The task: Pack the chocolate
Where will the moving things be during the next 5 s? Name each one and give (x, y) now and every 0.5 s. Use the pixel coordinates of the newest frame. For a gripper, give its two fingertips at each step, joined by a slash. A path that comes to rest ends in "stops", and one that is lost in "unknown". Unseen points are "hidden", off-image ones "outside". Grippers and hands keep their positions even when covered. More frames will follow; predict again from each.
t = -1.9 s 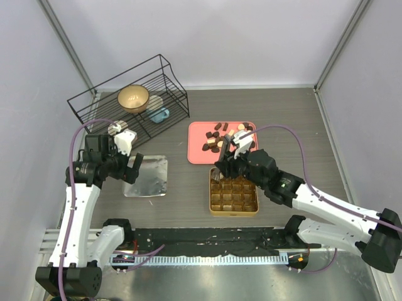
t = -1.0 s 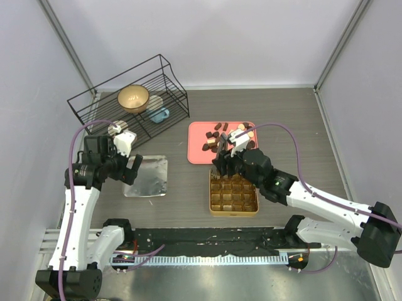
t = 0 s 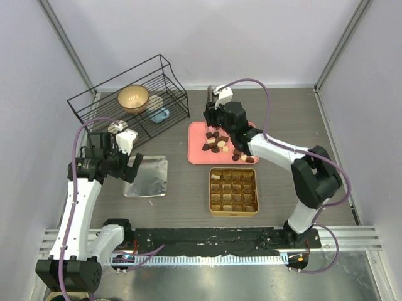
metal tongs: (210, 109) (207, 112) (208, 114) (209, 115) (211, 115) (223, 122) (228, 146) (230, 154) (229, 153) (223, 142) (206, 117)
dark chocolate piece: (209, 135) (209, 135) (209, 135) (209, 135) (210, 134) (215, 141) (224, 167) (228, 175) stops
robot's right gripper: (204, 113)/(213, 110) (201, 115)/(210, 111) (201, 117)/(210, 113) (204, 120)/(211, 117) (205, 115)/(211, 113) (214, 130)/(221, 127) (224, 150)/(231, 147) (225, 157)/(232, 154) (223, 158)/(232, 154) (217, 143)/(224, 140) (202, 119)/(208, 116)

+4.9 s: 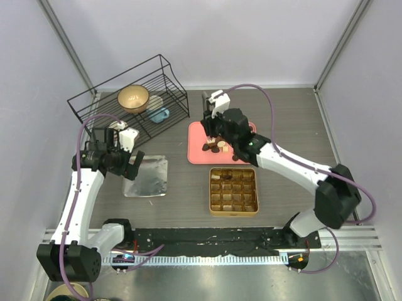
metal tongs: (207, 117) (200, 119) (200, 120) (202, 122) (207, 126) (208, 129) (209, 129) (213, 126) (218, 123) (238, 144) (242, 148)
dark oval chocolate: (205, 147) (205, 147) (205, 147) (205, 147) (207, 148) (208, 150) (209, 152) (211, 150) (213, 147) (233, 169) (239, 174)
robot's right gripper: (203, 121)/(209, 118) (196, 124)/(202, 121) (192, 123)/(200, 119) (196, 126)/(203, 123) (201, 130)/(209, 127) (203, 133)/(211, 130) (204, 134)/(208, 132) (203, 131)/(209, 129) (210, 127)/(216, 124) (235, 148)/(240, 146) (236, 152)/(242, 150)

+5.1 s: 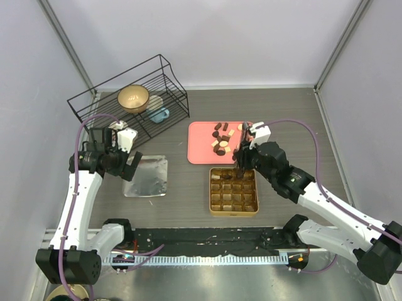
metal tongs: (242, 149) (240, 139) (236, 123) (239, 110) (236, 106) (235, 107) (235, 110) (235, 113) (235, 114) (229, 113) (215, 118)
robot's left gripper: (111, 164)/(133, 174) (111, 164)/(133, 174) (111, 164)/(133, 174) (111, 164)/(133, 173) (110, 164)/(132, 173) (109, 163)/(131, 173) (109, 162)/(131, 172) (110, 162)/(132, 172) (110, 162)/(131, 172) (109, 162)/(131, 172) (119, 141)/(140, 155)
robot's right gripper: (235, 153)/(243, 151) (234, 151)/(244, 148) (232, 130)/(236, 129) (235, 115)/(238, 114) (231, 109)/(236, 108) (229, 104)/(243, 103) (230, 107)/(240, 106) (240, 91)/(243, 91) (235, 116)/(240, 117) (237, 119)/(237, 119) (212, 111)/(212, 110)

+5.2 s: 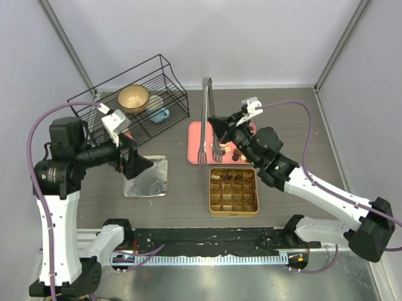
metal tongs: (209, 122) (185, 138) (171, 141) (165, 137) (168, 134) (174, 139) (169, 142) (159, 143) (159, 143) (163, 142) (175, 149)
robot's left gripper: (138, 143)/(153, 162) (156, 155)/(161, 178) (161, 159)/(162, 180) (162, 168)/(161, 182) (161, 173)/(161, 173) (160, 168)/(158, 180) (159, 163)/(159, 189) (157, 164)/(162, 189) (157, 169)/(160, 189) (158, 178)/(158, 180) (157, 183)/(157, 184)
robot's right gripper: (210, 118)/(210, 118) (181, 134)/(182, 134) (172, 131)/(172, 131) (161, 129)/(162, 129) (166, 129)/(166, 128) (172, 132)/(172, 131) (165, 138)/(165, 138) (151, 140)/(151, 140) (147, 140)/(147, 140) (154, 141)/(156, 138) (160, 149)/(170, 128)

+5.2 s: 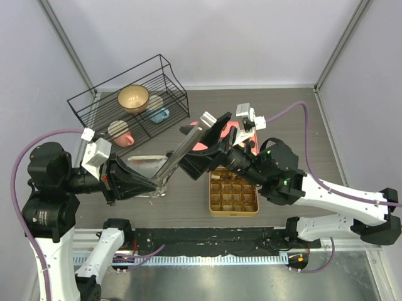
metal tongs: (181, 154) (187, 151) (179, 154) (176, 157) (173, 160) (169, 154) (170, 152) (170, 152) (170, 154) (169, 153) (168, 151)
robot's left gripper: (156, 181)/(156, 182) (158, 173)/(158, 174) (148, 153)/(157, 181) (149, 169)/(155, 197) (163, 184)/(159, 202) (162, 192)/(162, 193) (162, 186)/(162, 187) (164, 189)/(164, 189) (164, 190)/(164, 191) (166, 187)/(165, 187) (165, 187)/(165, 187)
robot's right gripper: (167, 152)/(179, 129) (174, 146)/(175, 143) (167, 148)/(167, 148) (165, 147)/(166, 146) (164, 149)/(164, 148) (158, 146)/(160, 141) (180, 176)/(187, 147) (178, 166)/(181, 137) (176, 172)/(172, 143) (173, 170)/(168, 142) (159, 174)/(157, 149)

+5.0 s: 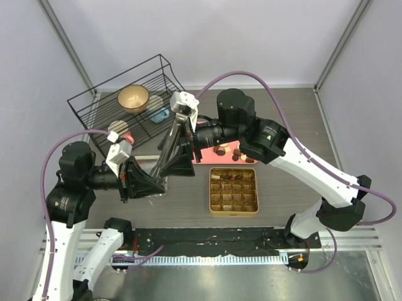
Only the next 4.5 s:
metal tongs: (168, 151) (166, 149) (163, 148) (163, 145) (162, 139) (156, 138) (150, 138) (151, 142) (152, 144) (153, 145)
robot's left gripper: (165, 187)/(165, 187) (163, 187)/(163, 188) (161, 183)/(161, 183) (153, 171)/(160, 197) (140, 170)/(154, 196) (133, 153)/(151, 178) (135, 159)/(147, 176) (135, 161)/(145, 176) (134, 162)/(146, 178) (137, 165)/(144, 173)
robot's right gripper: (159, 174)/(157, 149) (155, 165)/(155, 154) (148, 162)/(148, 155) (148, 154)/(149, 149) (149, 145)/(151, 141) (137, 139)/(140, 137) (135, 141)/(139, 139) (138, 146)/(141, 144) stops

